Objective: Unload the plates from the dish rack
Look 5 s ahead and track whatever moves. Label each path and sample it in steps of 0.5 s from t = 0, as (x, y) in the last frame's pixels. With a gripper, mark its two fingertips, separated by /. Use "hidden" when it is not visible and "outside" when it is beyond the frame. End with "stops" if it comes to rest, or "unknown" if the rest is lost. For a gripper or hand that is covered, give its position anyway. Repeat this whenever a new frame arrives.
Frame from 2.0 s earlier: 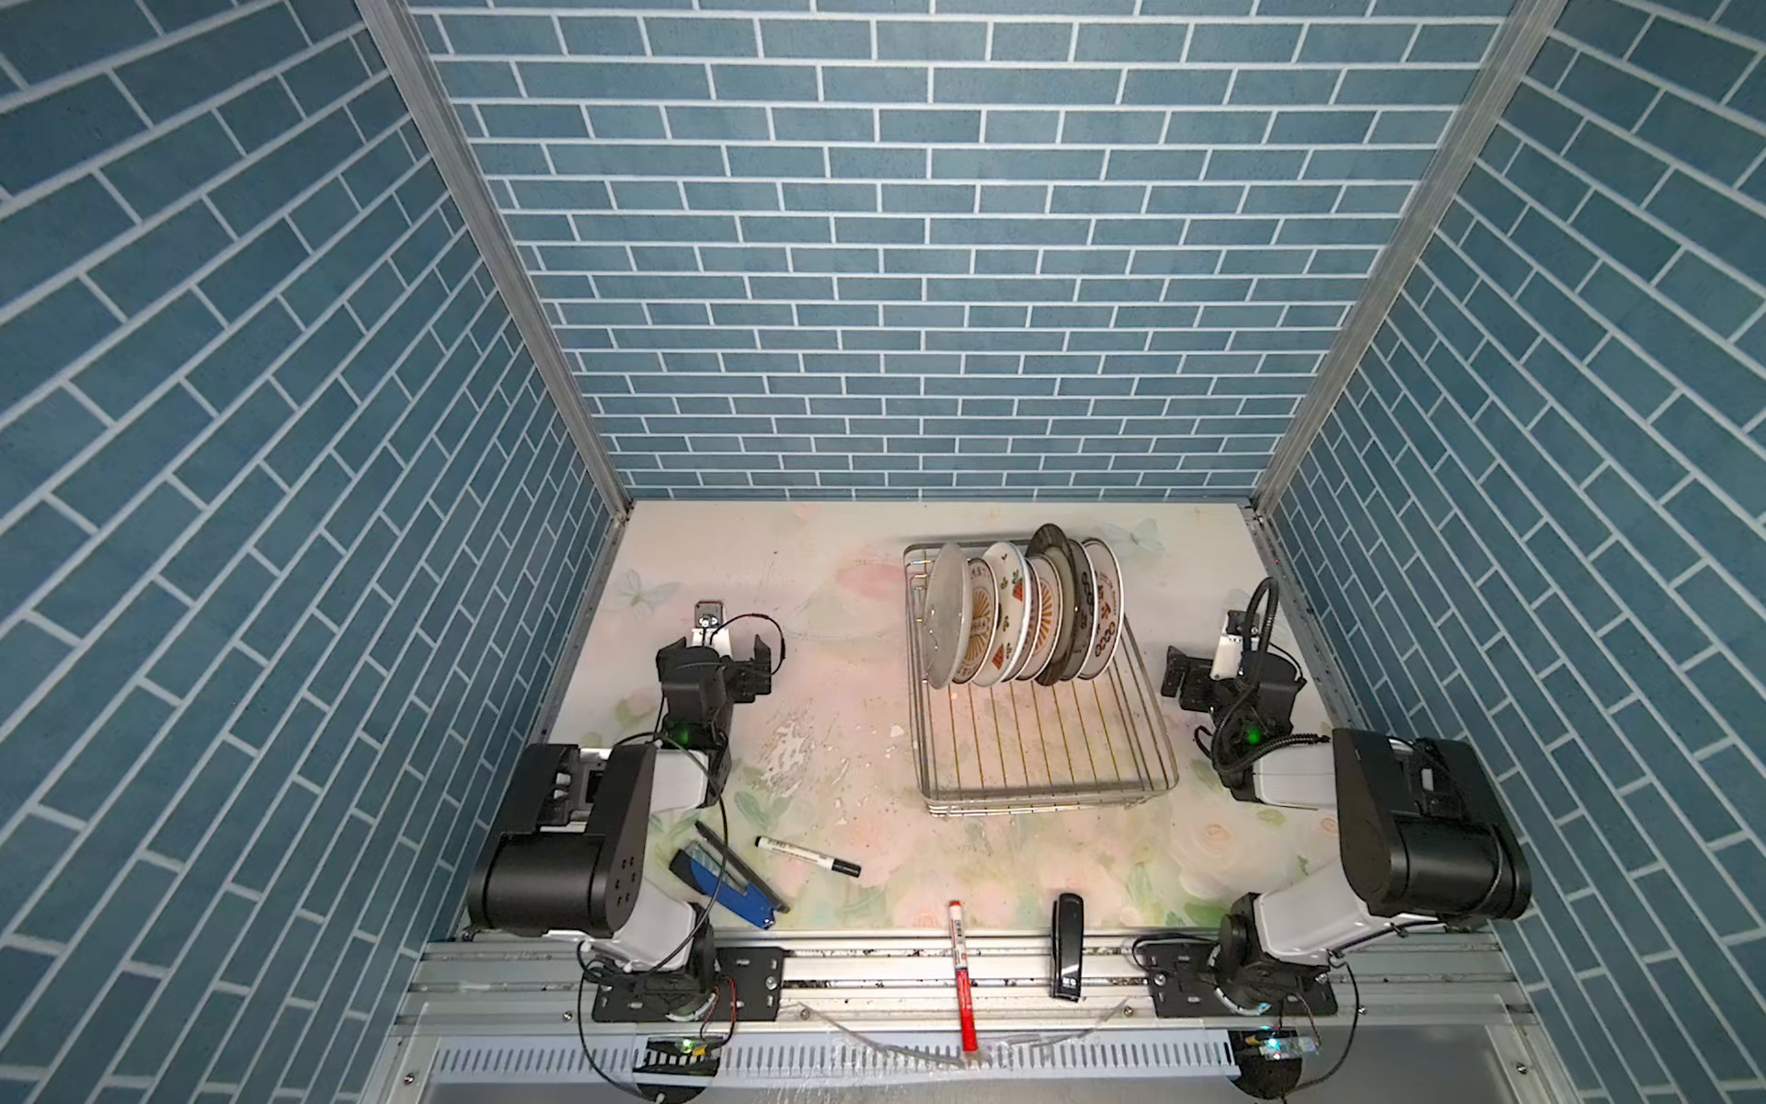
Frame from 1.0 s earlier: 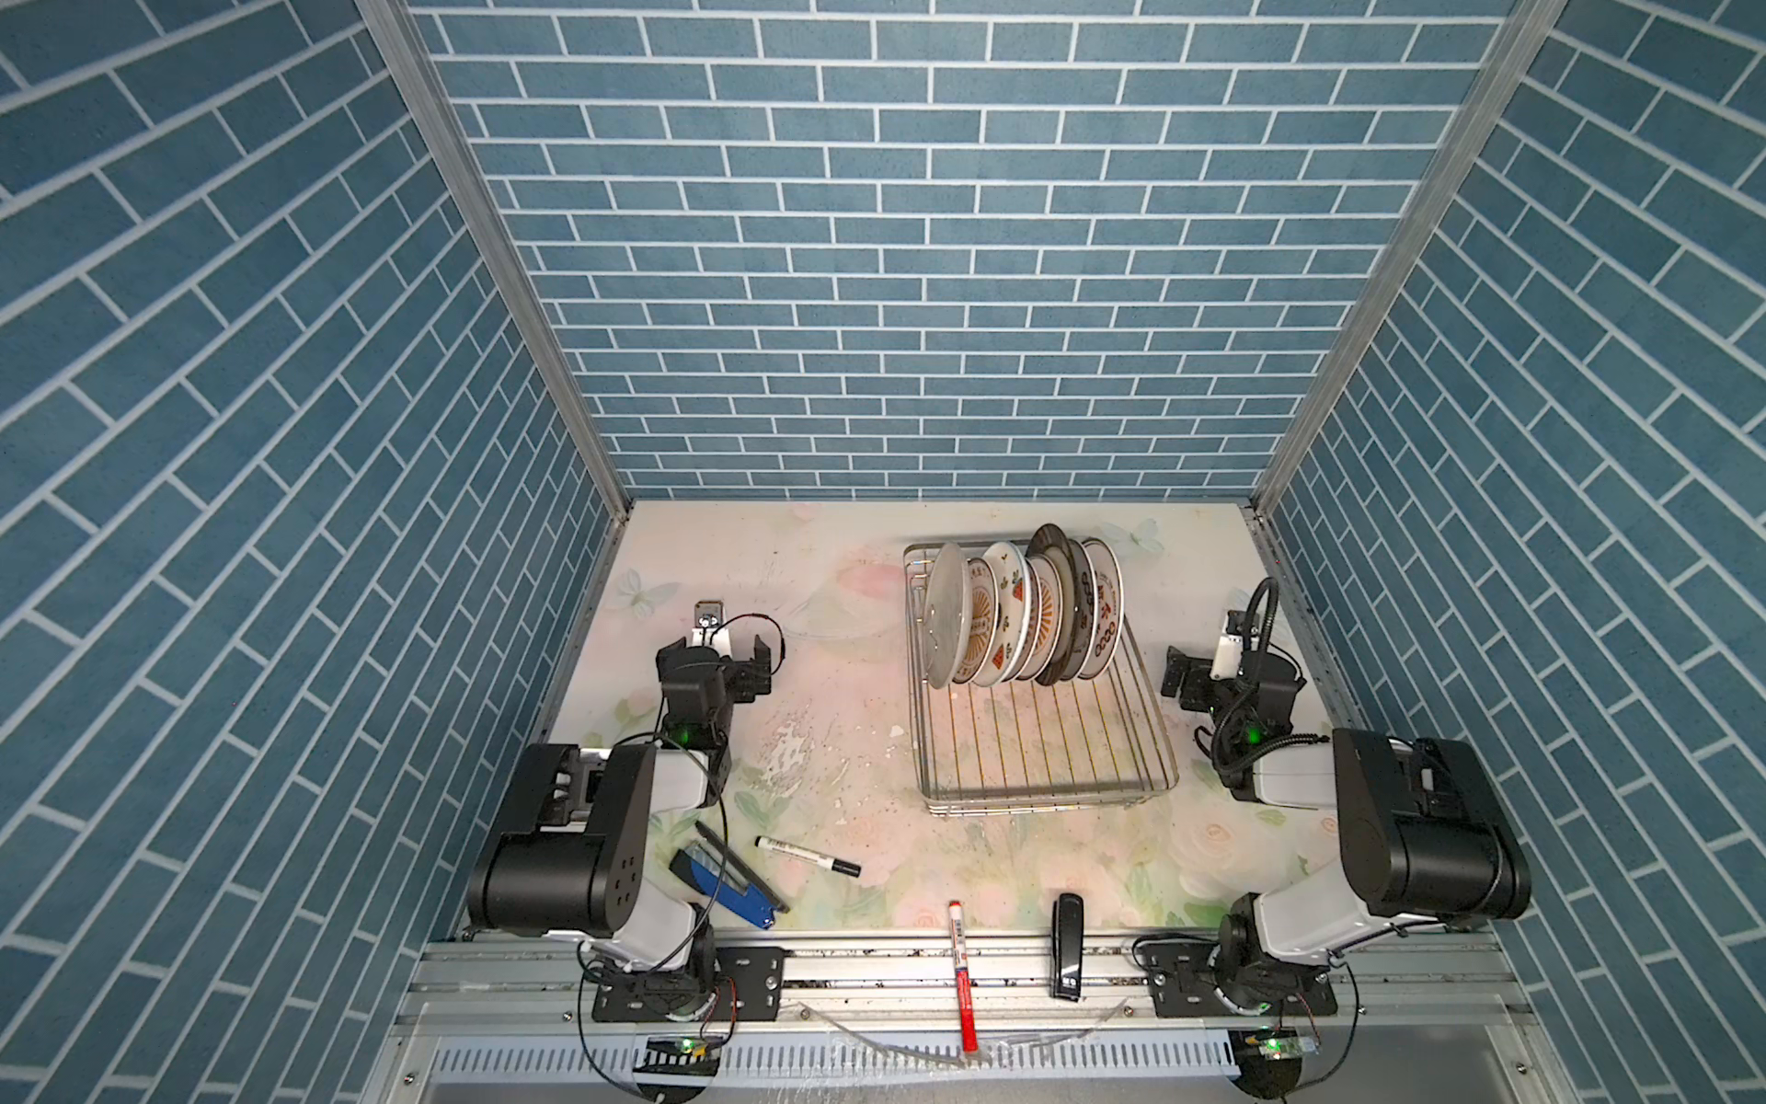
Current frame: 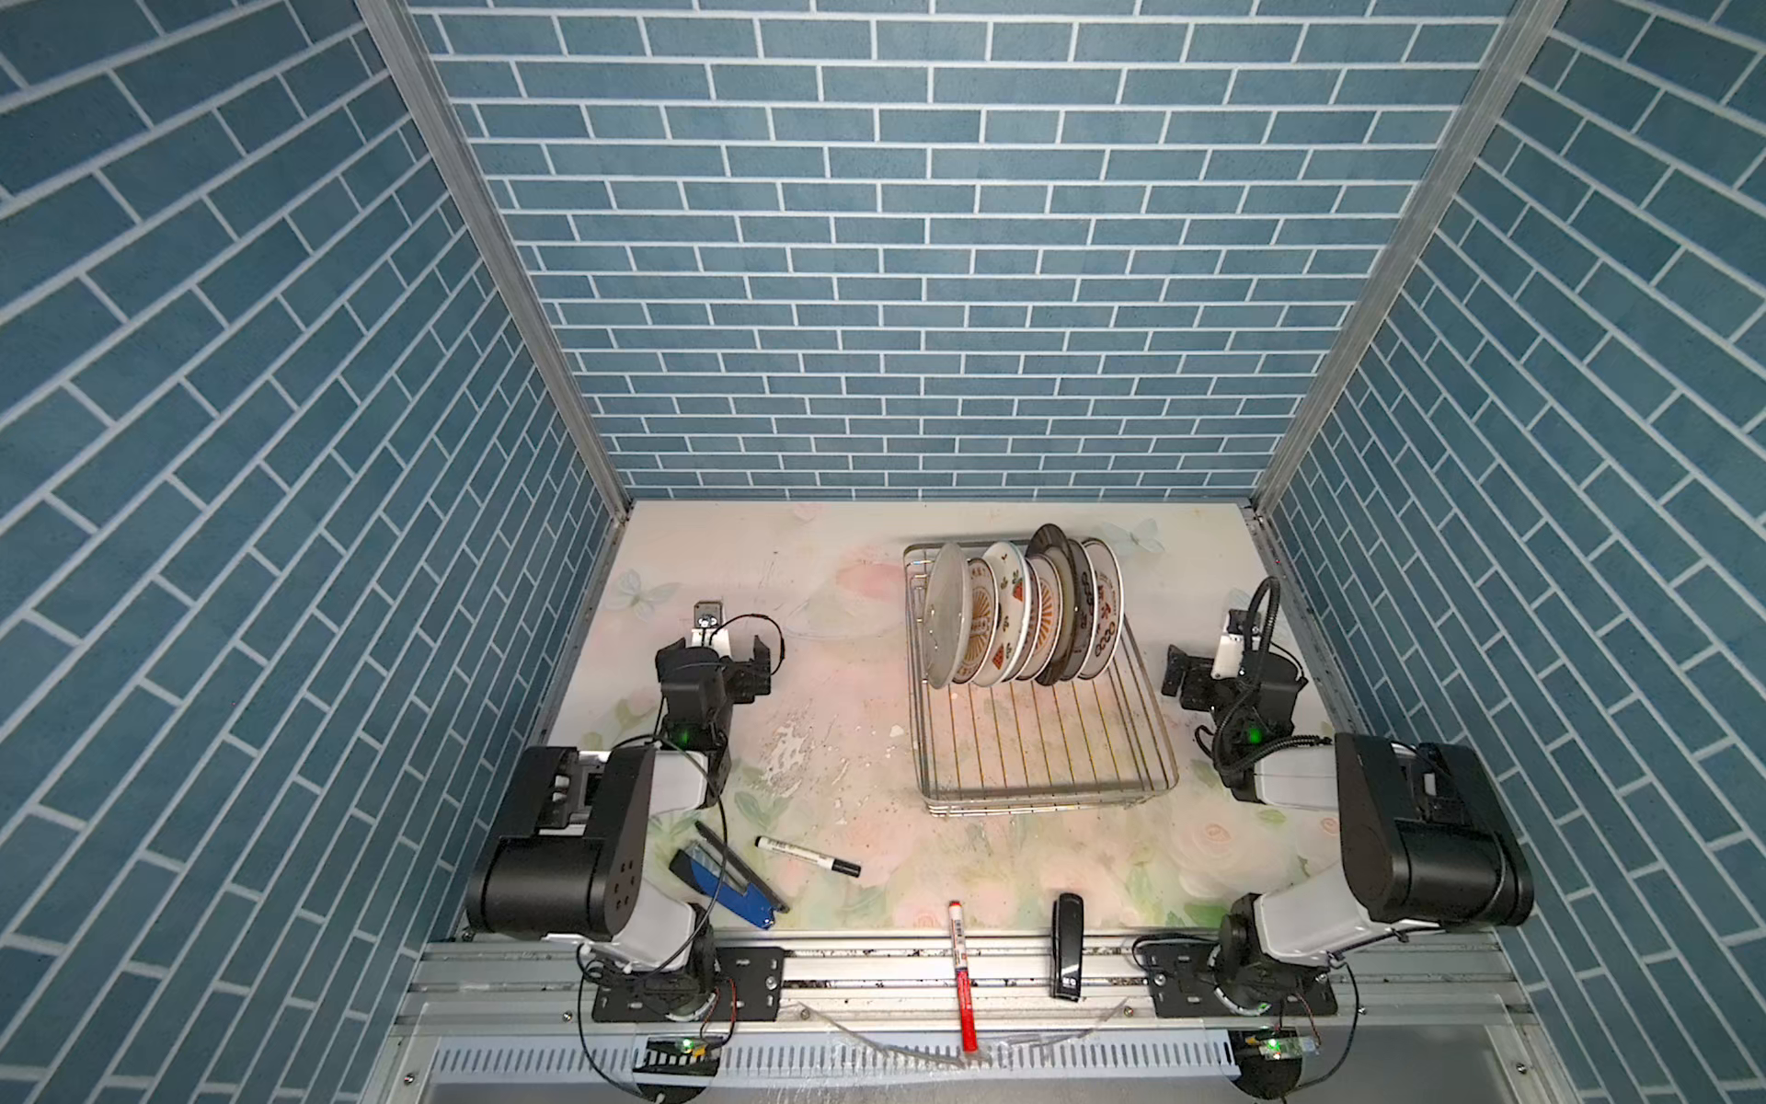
robot's left gripper: (686, 640)/(755, 640) (676, 619)/(749, 613) (719, 625)/(755, 597) (839, 610)/(876, 602) (905, 609)/(956, 617) (937, 621)/(982, 633) (950, 629)/(993, 641) (953, 629)/(996, 639) (960, 631)/(1000, 640) stops
robot's right gripper: (1172, 650)/(1240, 658) (1214, 615)/(1285, 637) (1199, 604)/(1247, 633) (1156, 591)/(1205, 616) (1085, 544)/(1155, 554) (1052, 538)/(1082, 536) (1054, 547)/(1075, 545) (1053, 550)/(1072, 549) (1050, 559)/(1071, 557) stops

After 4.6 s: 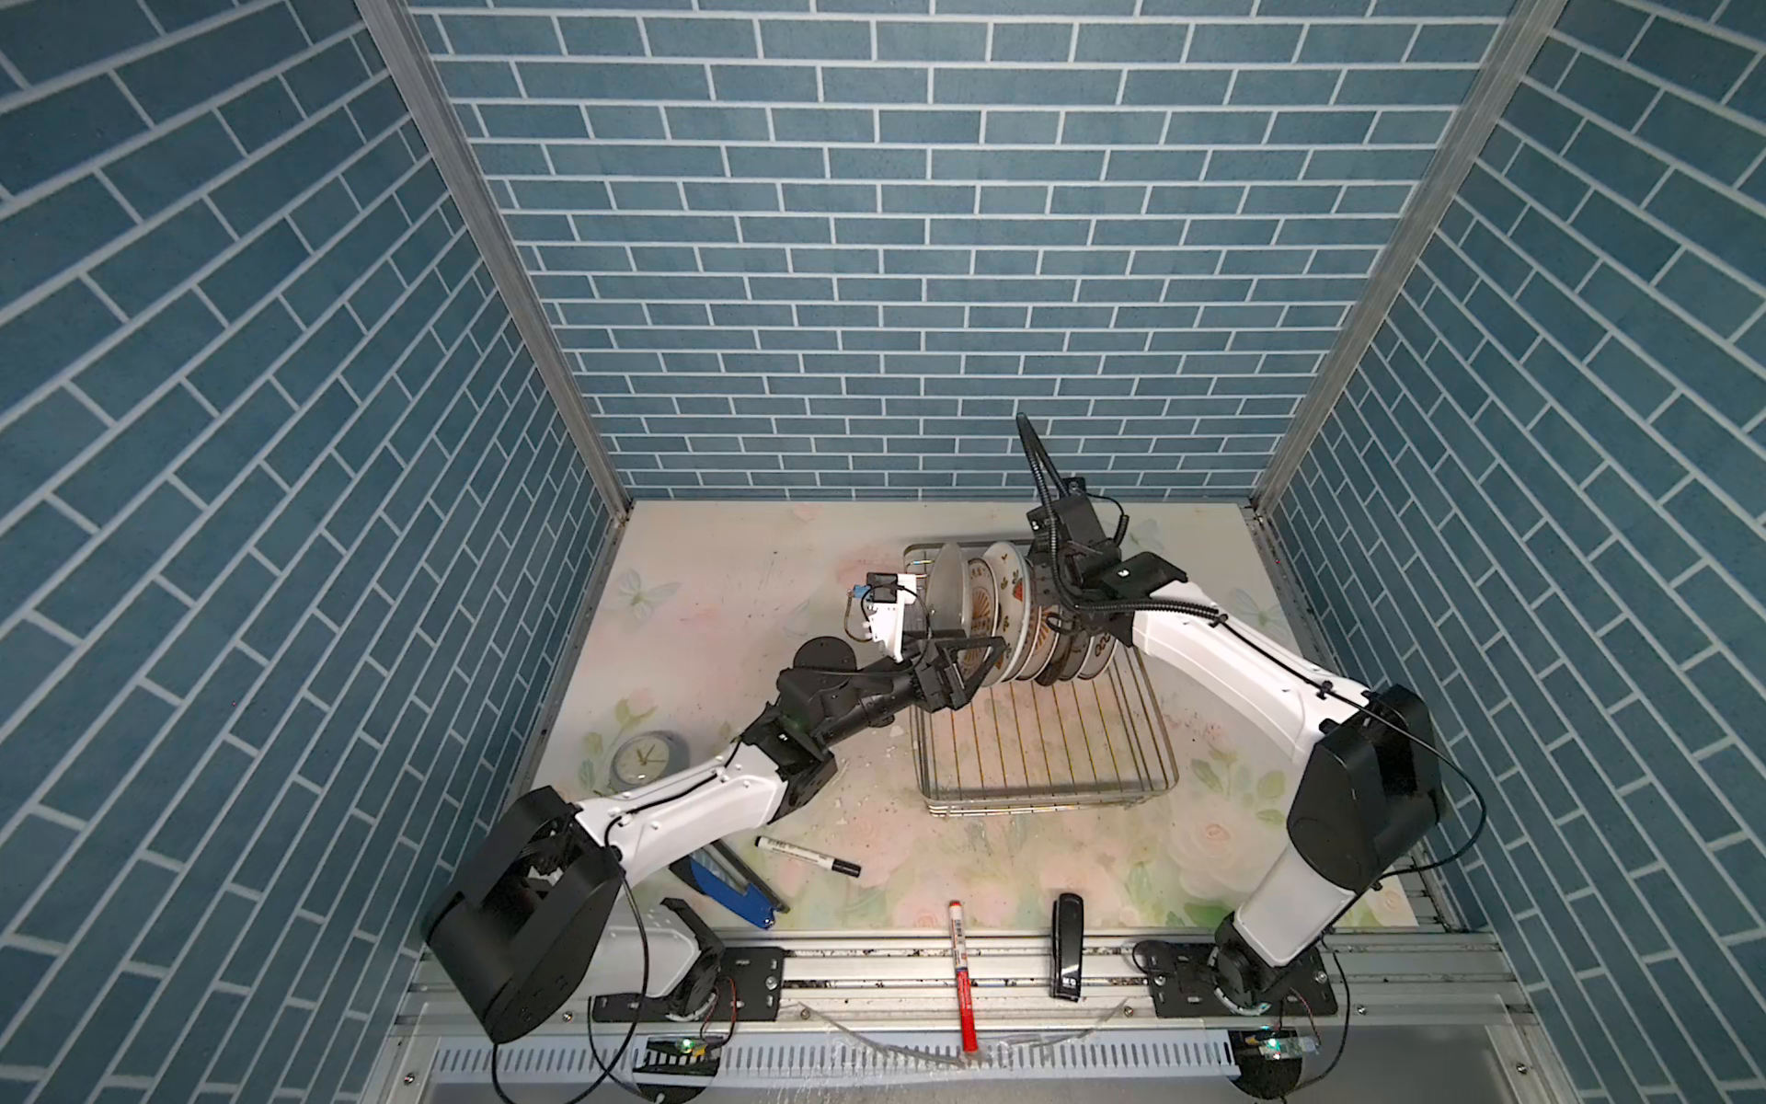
plate with dark striped rim: (1062, 604) (1062, 596) (1062, 587) (1083, 575) (1109, 563) (1105, 571) (1083, 587) (1055, 593) (1046, 591) stops
robot's left gripper: (966, 634)/(1003, 644) (969, 637)/(1005, 646) (967, 636)/(1004, 645) (958, 640)/(1000, 646) (950, 634)/(994, 642) (952, 629)/(995, 638) (947, 619)/(988, 620) (959, 622)/(986, 617) (982, 610)/(996, 607) stops
robot's right gripper: (1066, 563)/(1075, 562) (1065, 561)/(1072, 559) (1074, 543)/(1082, 541) (1103, 514)/(1112, 512) (1148, 520)/(1158, 519) (1205, 545)/(1214, 546) (1137, 568)/(1141, 570) (1134, 567)/(1136, 570) (1117, 572)/(1119, 574) (1116, 573)/(1117, 575) (1100, 570)/(1101, 572)

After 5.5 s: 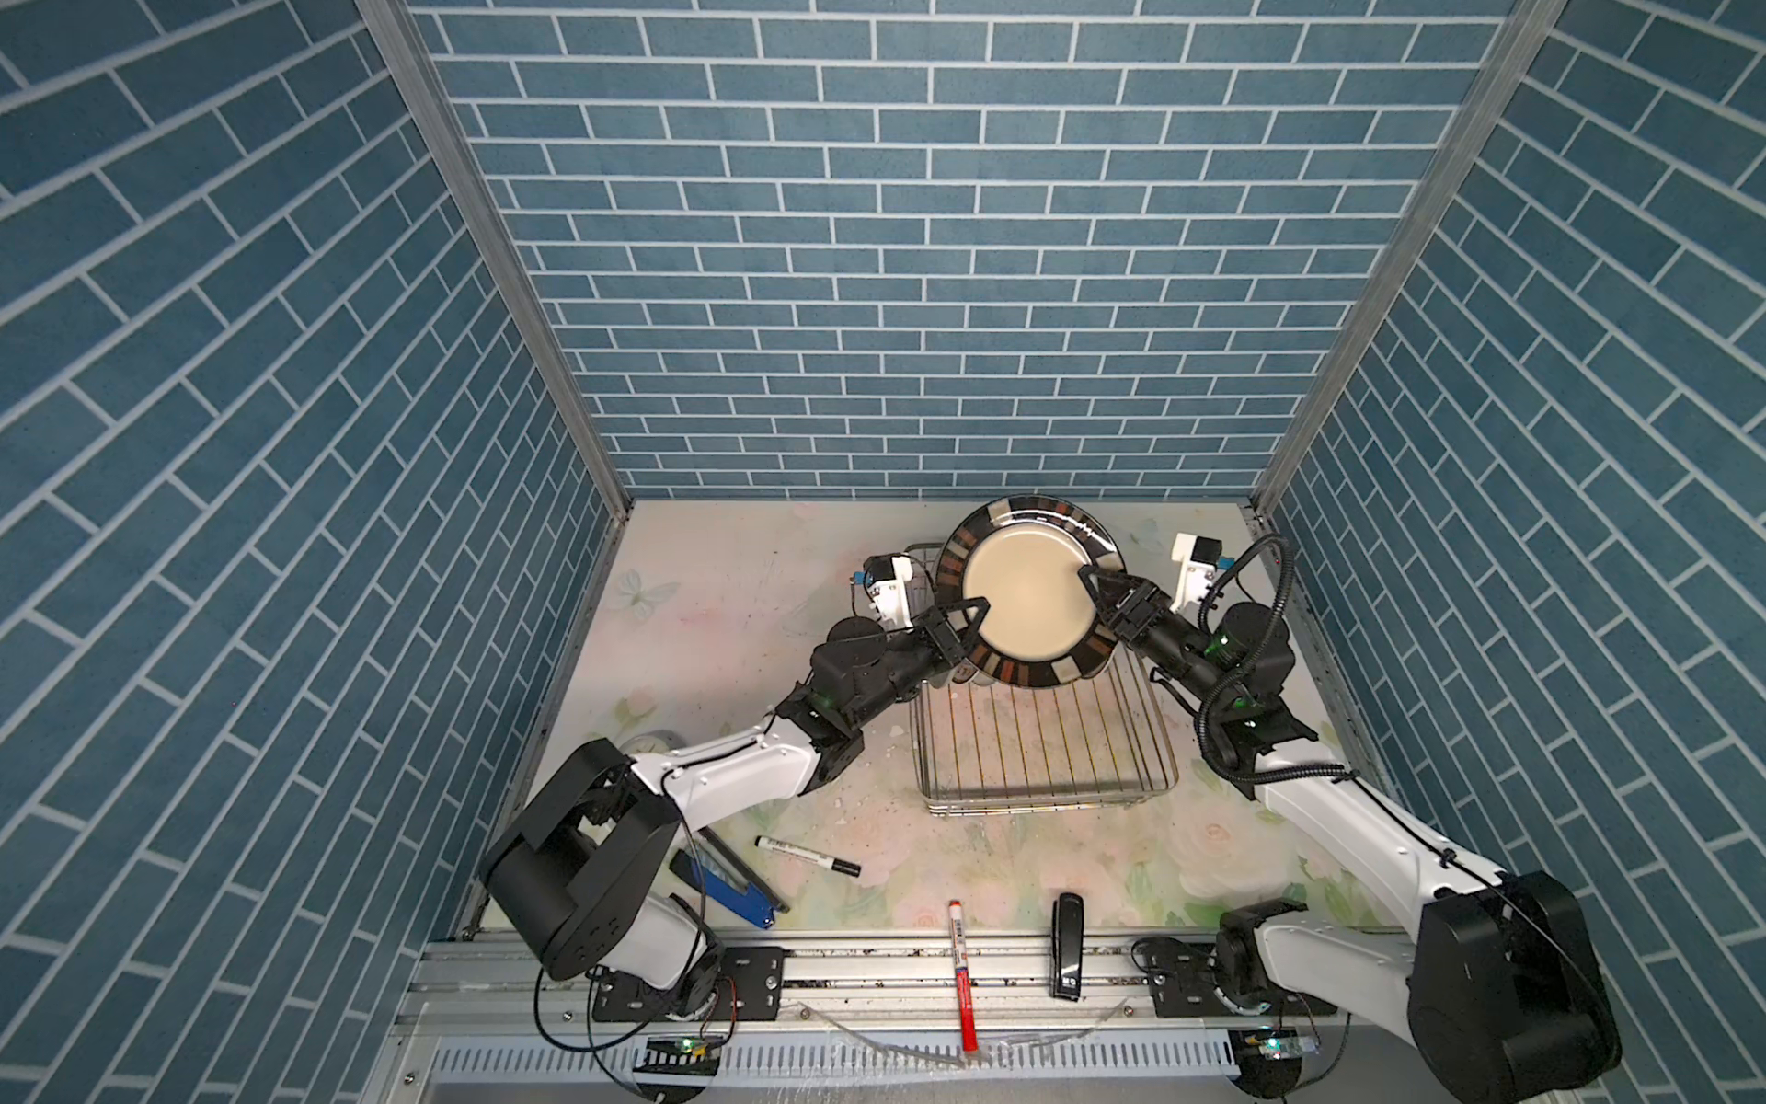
plate with dark striped rim: (1032, 591) (1018, 602) (968, 595) (900, 585) (824, 575) (785, 595) (769, 615) (759, 616) (759, 603) stops
robot's left gripper: (983, 606)/(988, 603) (968, 614)/(972, 611) (919, 612)/(922, 608) (850, 606)/(853, 602) (778, 599)/(780, 593) (749, 629)/(752, 622) (744, 643)/(746, 636) (732, 652)/(734, 644) (736, 628)/(738, 621) (732, 629)/(735, 616) (723, 626)/(732, 593)
robot's right gripper: (1082, 569)/(1090, 581) (1062, 558)/(1076, 574) (1026, 575)/(1055, 582) (992, 585)/(1028, 579) (907, 641)/(954, 612) (860, 659)/(906, 621) (819, 653)/(869, 616) (789, 638)/(839, 602) stops

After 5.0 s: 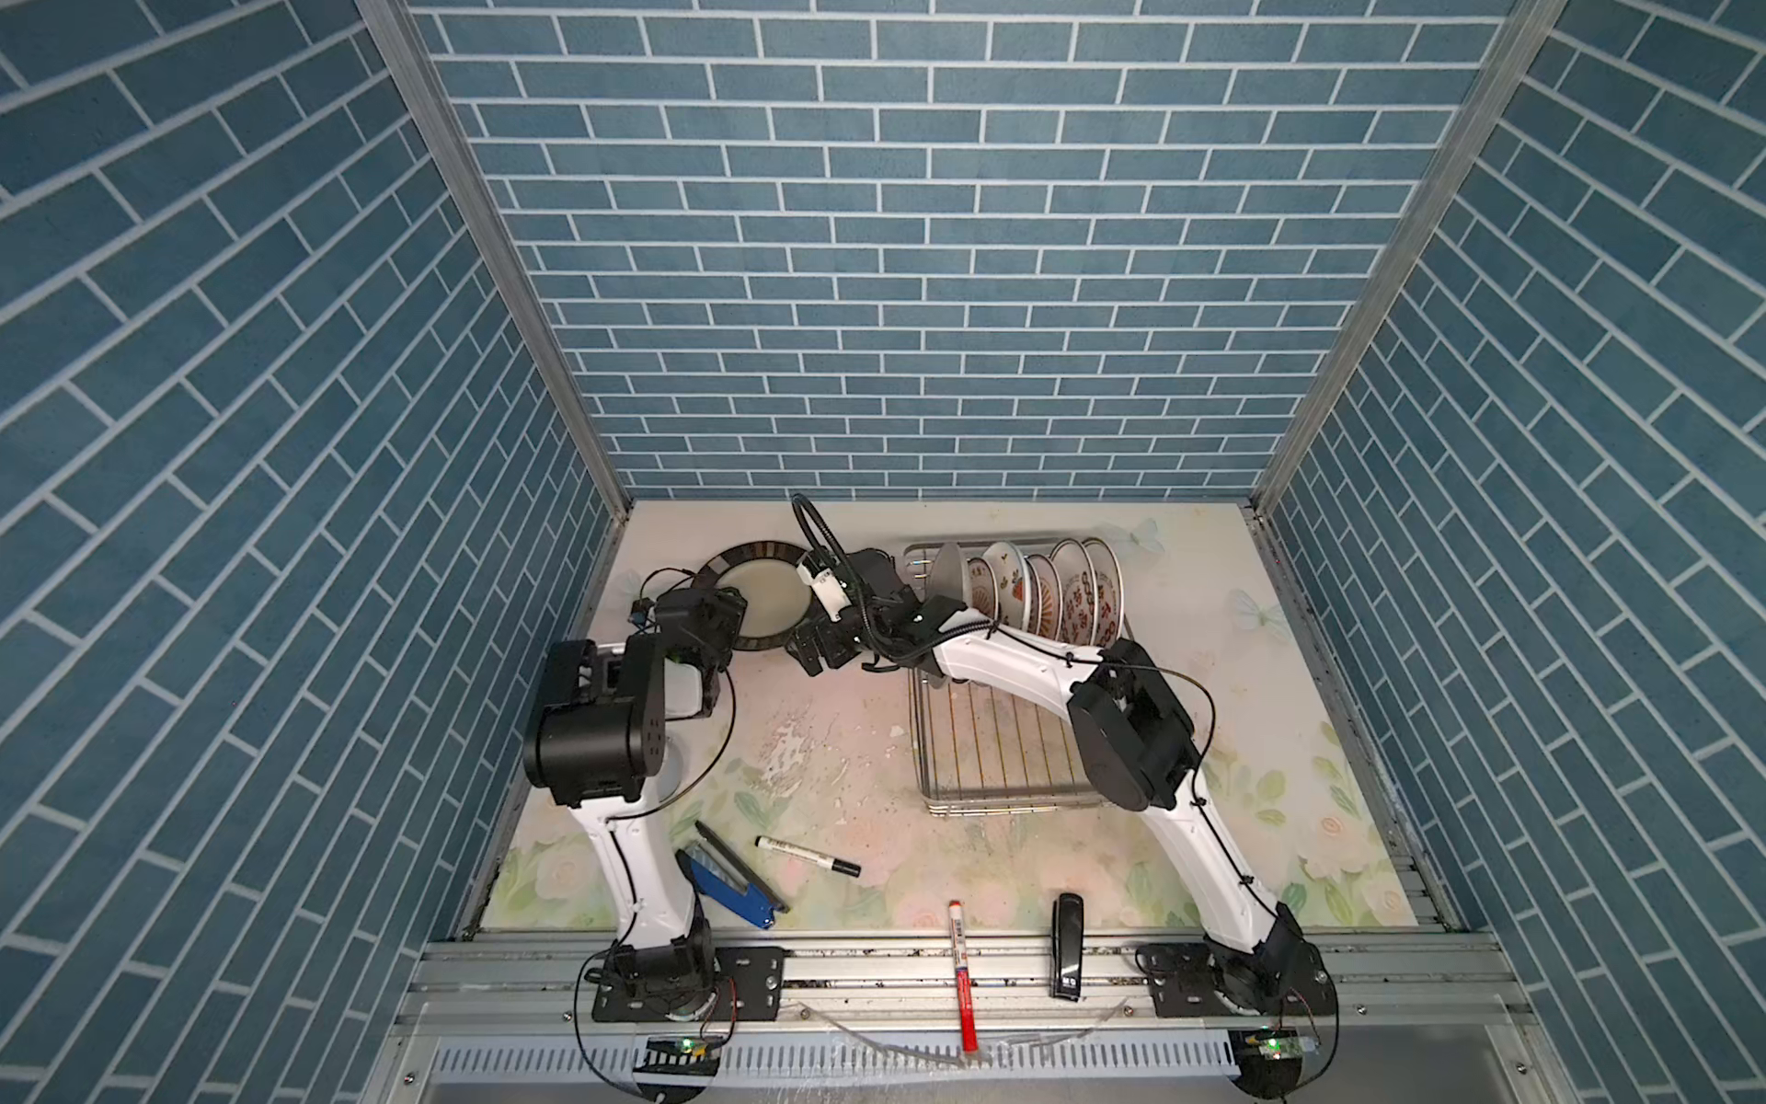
robot's left gripper: (721, 626)/(732, 589) (700, 633)/(721, 579) (686, 629)/(711, 574) (733, 605)/(771, 566) (827, 644)/(870, 638) (855, 659)/(893, 665) (844, 665)/(886, 667) (849, 666)/(891, 665) (862, 671)/(901, 669) stops
robot's right gripper: (784, 648)/(834, 615) (790, 638)/(843, 604) (800, 646)/(856, 601) (878, 630)/(944, 587) (956, 643)/(1029, 610) (941, 612)/(989, 597) (941, 585)/(960, 580) (941, 586)/(967, 581) (946, 578)/(979, 573) stops

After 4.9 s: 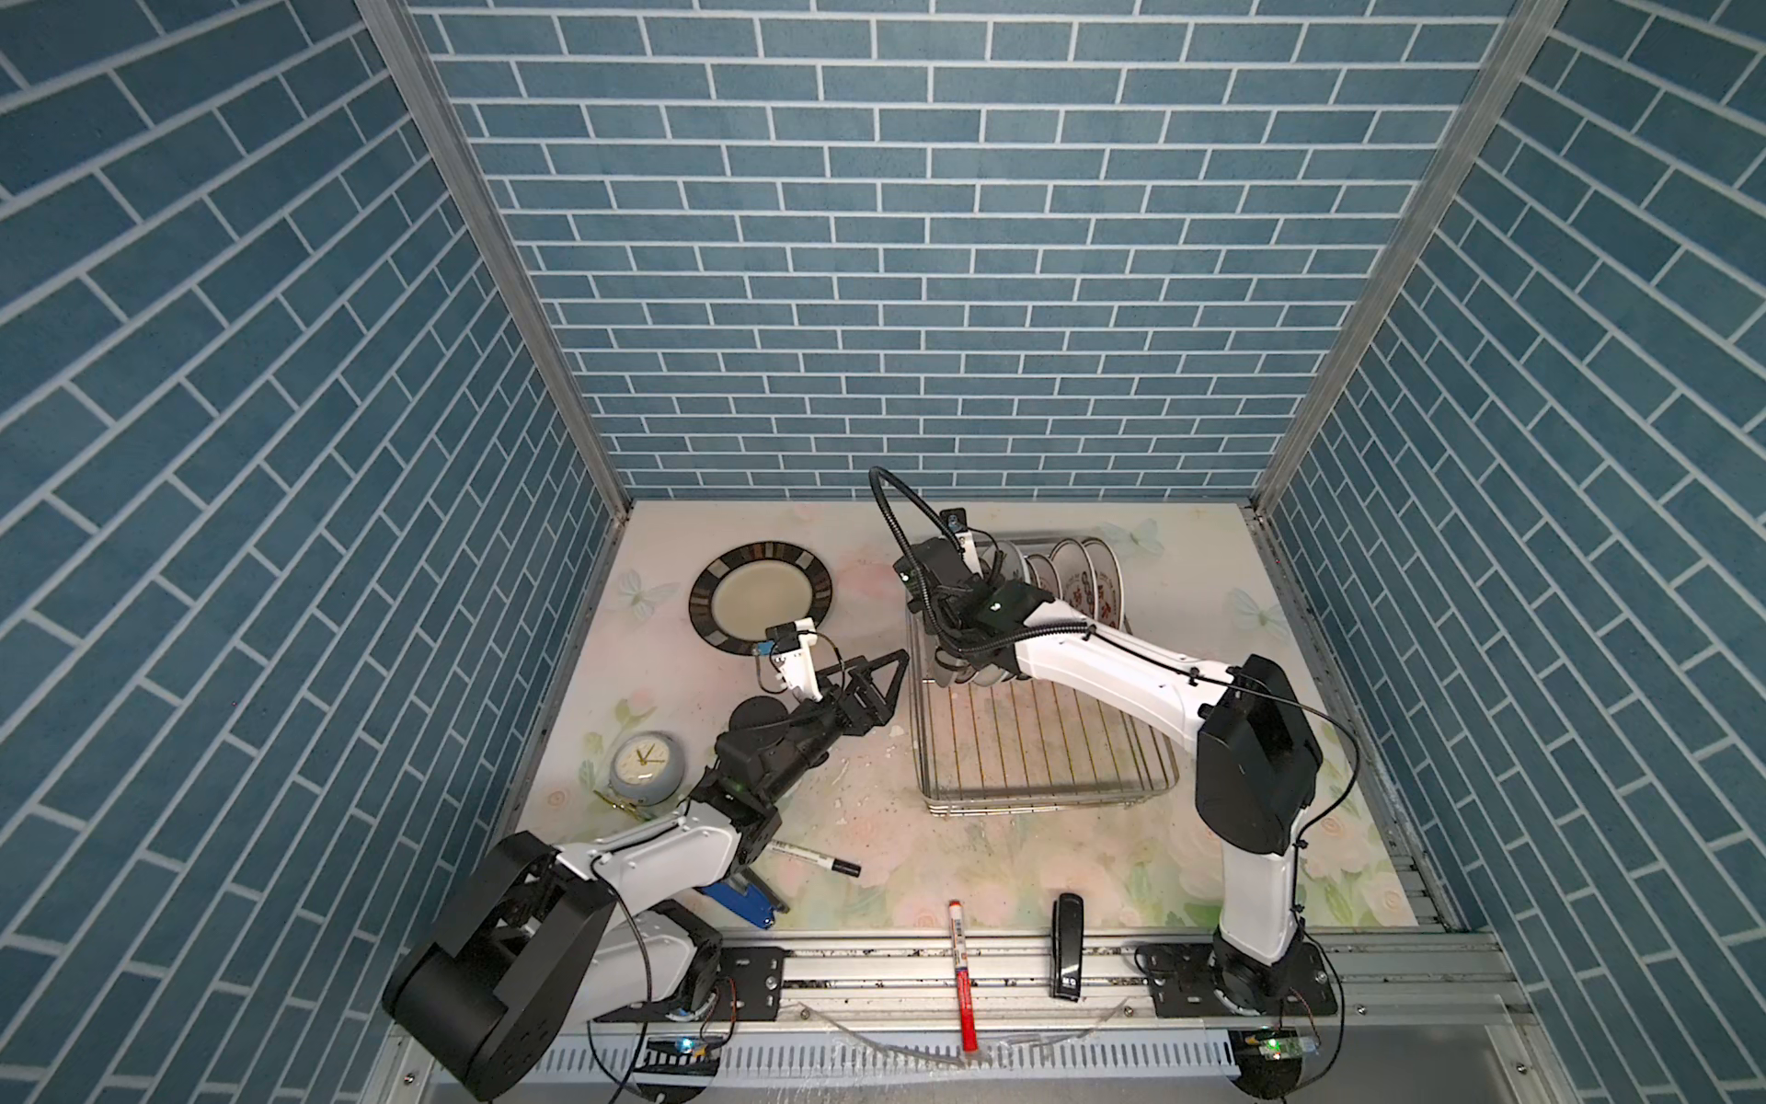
plain cream plate: (946, 615) (946, 615) (946, 615) (942, 609) (945, 600) (956, 600) (973, 613) (996, 640) stops
robot's left gripper: (867, 660)/(906, 656) (868, 661)/(906, 656) (868, 662)/(906, 657) (868, 661)/(906, 656) (869, 663)/(907, 657) (869, 661)/(907, 656) (864, 666)/(899, 668) (890, 653)/(922, 661) (934, 658)/(963, 669) (953, 668)/(962, 671) (950, 663)/(956, 663)
robot's right gripper: (957, 584)/(968, 582) (958, 579)/(968, 578) (960, 574)/(970, 573) (955, 565)/(965, 563) (956, 549)/(967, 547) (973, 562)/(983, 560) (1010, 574)/(1020, 572) (1040, 611)/(1047, 611) (1050, 626)/(1055, 626) (1053, 622)/(1057, 622) (1041, 616)/(1044, 616)

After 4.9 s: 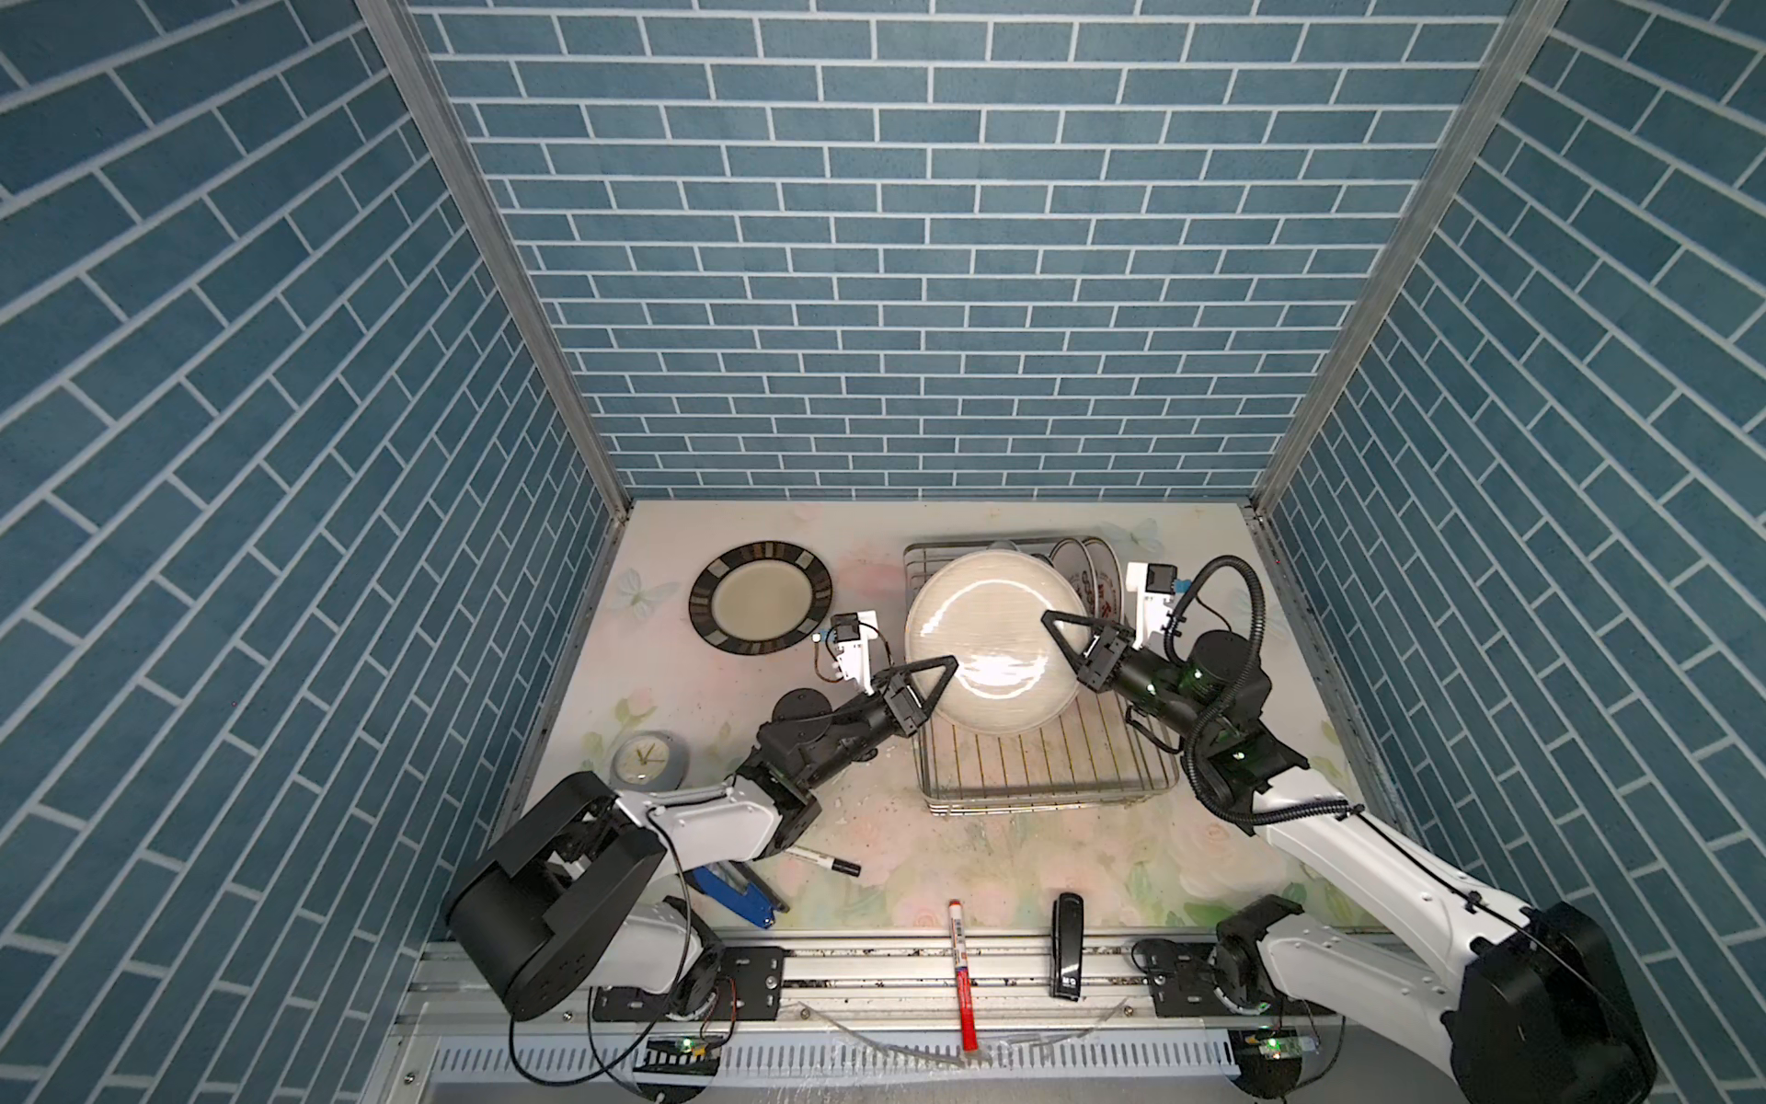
plain cream plate: (996, 643) (994, 643) (989, 642) (977, 638) (921, 613) (837, 596) (780, 607) (759, 601) stops
robot's left gripper: (952, 664)/(957, 664) (950, 664)/(954, 663) (947, 664)/(951, 663) (933, 659)/(936, 658) (879, 640)/(881, 638) (799, 628)/(801, 625) (750, 642)/(752, 637) (730, 633)/(732, 627) stops
robot's right gripper: (1043, 617)/(1047, 617) (1015, 622)/(1037, 623) (1009, 623)/(1038, 623) (1016, 617)/(1047, 615) (1007, 623)/(1043, 613) (953, 637)/(1006, 611) (865, 630)/(917, 590) (806, 615)/(857, 573) (778, 618)/(825, 576) stops

